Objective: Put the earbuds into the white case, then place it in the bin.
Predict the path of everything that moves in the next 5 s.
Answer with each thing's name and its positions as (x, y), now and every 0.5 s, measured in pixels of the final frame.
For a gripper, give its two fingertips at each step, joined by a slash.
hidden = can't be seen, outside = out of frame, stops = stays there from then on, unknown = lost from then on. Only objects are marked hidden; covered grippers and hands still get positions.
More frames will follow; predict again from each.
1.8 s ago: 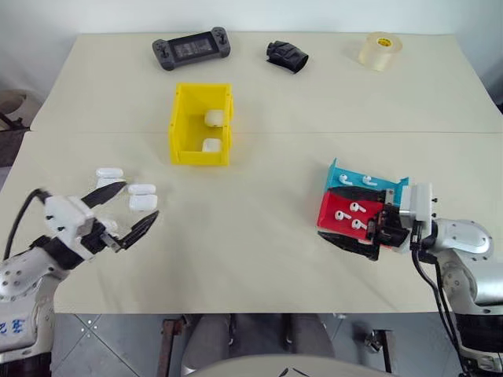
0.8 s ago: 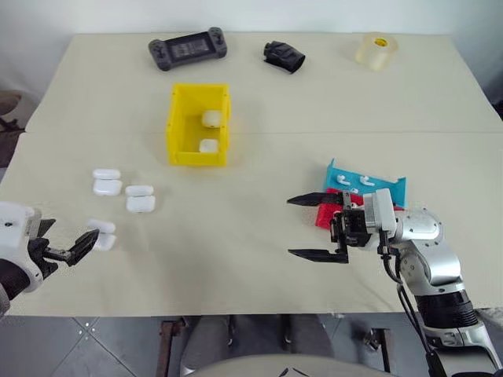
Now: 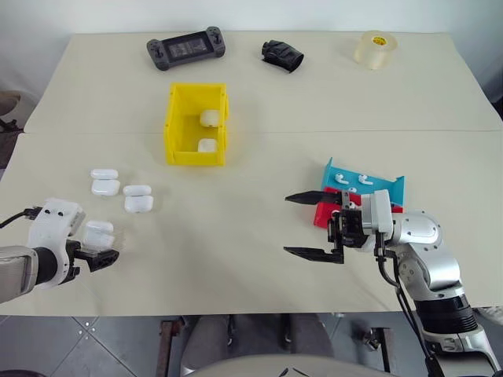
white earbud charging case: (98, 235) (100, 234) (122, 226) (197, 217) (272, 228) (295, 233) (302, 237) stops
white earbud: hidden hidden hidden hidden (360, 225) (360, 225) (363, 226) (364, 224) (365, 223) (368, 223) (371, 221)
white earbud: hidden hidden hidden hidden (384, 224) (383, 224) (387, 226) (388, 224) (388, 223) (391, 222) (393, 219)
red and blue tray: (359, 203) (358, 202) (359, 202) (364, 205) (364, 204) (363, 204) (367, 205) (368, 204) (369, 203) stops
left gripper: (79, 229)/(119, 253) (83, 229)/(119, 246) (110, 220)/(138, 240) (191, 205)/(209, 237) (269, 209)/(278, 251) (292, 214)/(301, 255) (299, 217)/(307, 259) (301, 219)/(309, 261) stops
right gripper: (284, 199)/(284, 248) (284, 199)/(281, 248) (293, 194)/(288, 243) (349, 195)/(334, 240) (428, 216)/(400, 256) (431, 222)/(409, 261) (385, 212)/(379, 250) (380, 213)/(380, 246) (376, 214)/(381, 242) (380, 212)/(388, 238) (382, 207)/(393, 232)

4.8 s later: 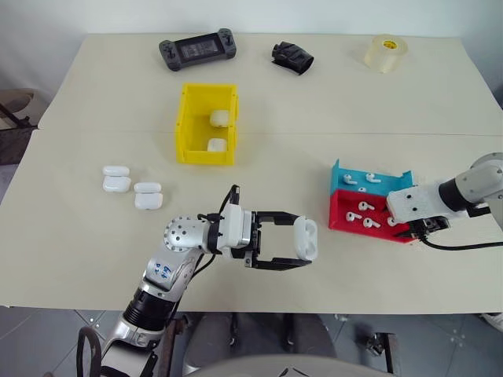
white earbud charging case: (306, 239) (305, 238) (304, 237) (302, 236) (301, 234) (302, 234) (302, 234) (302, 233) (299, 232) (291, 217) (286, 206)
white earbud: (371, 223) (370, 220) (372, 221) (372, 221) (372, 221) (372, 221) (371, 221) (370, 225) (370, 223) (331, 193) (304, 180)
left gripper: (304, 219)/(312, 262) (302, 218)/(311, 261) (301, 217)/(310, 260) (300, 216)/(309, 258) (299, 214)/(308, 257) (300, 214)/(308, 256) (300, 213)/(309, 256) (300, 213)/(308, 255) (298, 212)/(305, 254) (289, 199)/(298, 239) (284, 191)/(294, 230)
right gripper: (384, 209)/(393, 235) (381, 207)/(392, 228) (383, 214)/(387, 222) (373, 213)/(377, 225) (371, 211)/(372, 237) (370, 214)/(367, 238) (369, 213)/(365, 233) (368, 219)/(364, 233) (369, 218)/(365, 228) (329, 186)/(323, 199) (301, 173)/(294, 187)

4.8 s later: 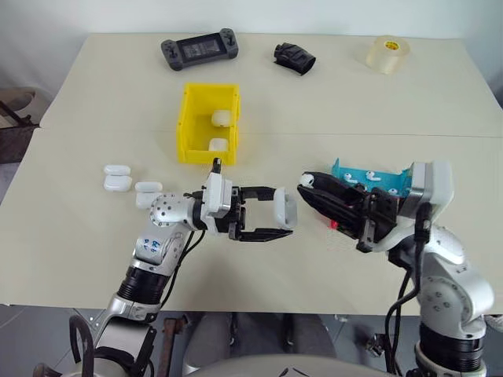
white earbud charging case: (285, 209) (288, 202) (292, 200) (294, 199) (291, 195) (294, 196) (295, 195) (294, 193) (294, 216) (295, 225) (295, 222)
white earbud: (307, 180) (299, 181) (301, 183) (308, 184) (303, 178) (304, 180) (305, 181) (300, 183) (298, 207) (299, 215) (299, 212)
left gripper: (283, 192)/(293, 232) (286, 188)/(296, 228) (289, 188)/(299, 226) (290, 186)/(301, 224) (289, 183)/(301, 221) (291, 184)/(301, 222) (292, 183)/(303, 221) (291, 180)/(303, 219) (291, 201)/(301, 242) (292, 208)/(302, 250) (292, 207)/(304, 247)
right gripper: (304, 173)/(297, 187) (297, 173)/(289, 187) (299, 175)/(291, 188) (305, 176)/(299, 190) (301, 169)/(293, 183) (301, 172)/(294, 186) (302, 174)/(296, 188) (321, 167)/(310, 203) (417, 194)/(392, 226) (426, 179)/(398, 208) (394, 155)/(375, 183)

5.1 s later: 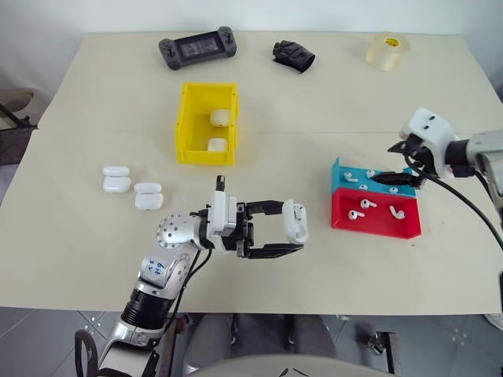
white earbud charging case: (296, 221) (295, 218) (294, 216) (293, 215) (292, 214) (291, 200) (289, 182) (290, 173) (292, 177) (294, 180) (287, 181)
white earbud: (299, 211) (297, 208) (296, 206) (296, 205) (296, 203) (294, 190) (293, 173) (295, 164) (297, 167) (299, 170) (292, 172)
white earbud: (373, 175) (371, 175) (368, 174) (367, 172) (365, 170) (349, 163) (328, 155) (309, 162) (305, 170) (304, 180) (293, 187)
left gripper: (292, 207)/(304, 247) (290, 204)/(304, 242) (289, 202)/(303, 239) (288, 200)/(303, 238) (288, 199)/(302, 237) (286, 186)/(301, 224) (284, 171)/(301, 207) (285, 164)/(302, 199) (288, 167)/(305, 202) (290, 170)/(306, 205) (283, 171)/(296, 205)
right gripper: (387, 150)/(370, 178) (378, 154)/(366, 182) (371, 157)/(362, 184) (367, 161)/(361, 179) (362, 166)/(360, 174) (346, 158)/(342, 168) (326, 148)/(320, 160) (307, 156)/(300, 167) (304, 164)/(296, 174) (304, 174)/(296, 185) (315, 178)/(303, 195)

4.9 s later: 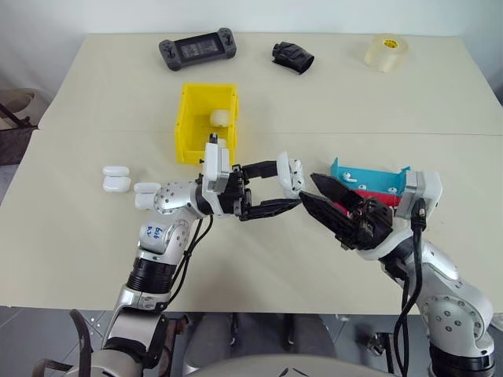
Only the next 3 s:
white earbud charging case: (291, 175) (271, 204) (282, 211) (248, 160) (214, 109) (217, 110) (219, 113)
white earbud: (296, 167) (278, 196) hidden hidden hidden hidden hidden
white earbud: (297, 181) (277, 211) hidden hidden hidden hidden hidden
left gripper: (286, 167)/(302, 201) (271, 190)/(273, 221) (283, 196)/(282, 227) (242, 150)/(255, 176) (200, 104)/(228, 126) (205, 91)/(235, 117) (182, 162)/(200, 198)
right gripper: (311, 174)/(299, 192) (330, 192)/(322, 206) (280, 205)/(277, 210) (316, 194)/(303, 211) (352, 183)/(329, 213) (365, 173)/(335, 206) (372, 175)/(347, 209)

